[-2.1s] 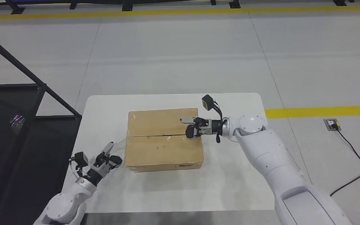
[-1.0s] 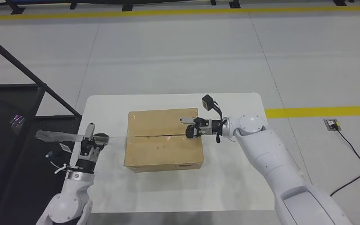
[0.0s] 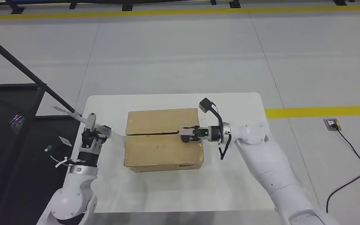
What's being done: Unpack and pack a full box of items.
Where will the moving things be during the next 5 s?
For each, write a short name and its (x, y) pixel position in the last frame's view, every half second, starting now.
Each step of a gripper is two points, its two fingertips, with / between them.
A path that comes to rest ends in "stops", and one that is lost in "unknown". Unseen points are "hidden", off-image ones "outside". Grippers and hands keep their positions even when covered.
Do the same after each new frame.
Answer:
clear tape strip: (91, 124) (104, 118) (117, 111) (147, 125) (159, 131) stops
robot's left gripper: (105, 128)/(92, 115) (107, 126)/(94, 112) (124, 120)/(121, 105) (135, 118)/(138, 104) (123, 115)/(117, 101) (97, 133)/(90, 125) stops
robot's right gripper: (179, 131)/(181, 134) (180, 151)/(182, 145) (187, 153)/(188, 147) (190, 152)/(190, 146) (189, 137)/(192, 134) (185, 119)/(197, 120) (180, 116)/(196, 112) (182, 121)/(192, 115) (179, 115)/(192, 111) (181, 124)/(189, 118) (180, 122)/(186, 118)

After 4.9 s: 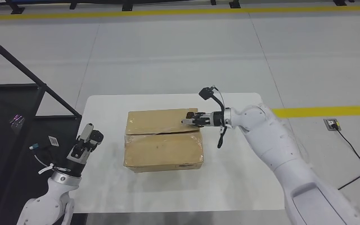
robot's left gripper: (97, 132)/(90, 125) (97, 132)/(90, 125) (97, 132)/(90, 125) (114, 133)/(108, 125) (132, 134)/(132, 125) (136, 132)/(136, 120) (139, 131)/(139, 118) (143, 131)/(146, 117) (144, 132)/(146, 119) stops
robot's right gripper: (181, 122)/(186, 118) (177, 124)/(187, 118) (180, 119)/(181, 119) (181, 126)/(182, 126) (184, 128)/(184, 127) (186, 125)/(186, 125) (189, 126)/(189, 126) (189, 125)/(189, 125) (183, 123)/(201, 125) (187, 119)/(207, 121) (176, 132)/(189, 127)

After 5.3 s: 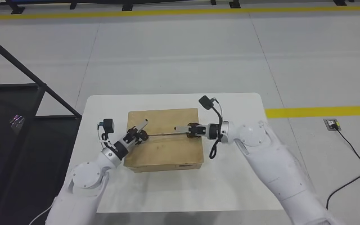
brown cardboard box: (164, 140) (164, 140) (164, 140) (168, 141) (174, 141) (174, 141) (174, 141) (174, 141) (179, 141) stops
clear tape strip: (163, 136) (163, 136) (163, 136) (168, 137) (173, 138) (174, 138) (174, 138) (174, 138) (178, 137) stops
robot's left gripper: (144, 133)/(146, 120) (139, 131)/(140, 119) (117, 133)/(114, 118) (127, 136)/(125, 122) (132, 137)/(131, 124) (133, 137)/(132, 125) (130, 136)/(128, 123) stops
robot's right gripper: (175, 128)/(187, 130) (175, 126)/(186, 131) (175, 122)/(184, 129) (172, 123)/(181, 131) (157, 130)/(168, 136) (144, 133)/(155, 140) (158, 129)/(166, 138) (186, 121)/(188, 132) (207, 121)/(201, 129) (214, 124)/(208, 133) (190, 123)/(191, 133)

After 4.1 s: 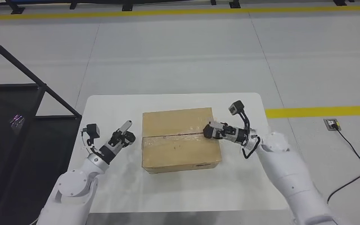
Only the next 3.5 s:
robot's left gripper: (131, 134)/(130, 121) (131, 134)/(129, 121) (129, 135)/(126, 121) (120, 138)/(115, 124) (115, 140)/(109, 126) (112, 139)/(106, 125) (104, 134)/(94, 120) (101, 131)/(91, 117)
robot's right gripper: (211, 122)/(204, 130) (211, 124)/(206, 133) (185, 121)/(187, 133) (157, 120)/(166, 133) (135, 127)/(148, 139) (127, 135)/(137, 141) (139, 132)/(143, 125) (160, 126)/(171, 129)

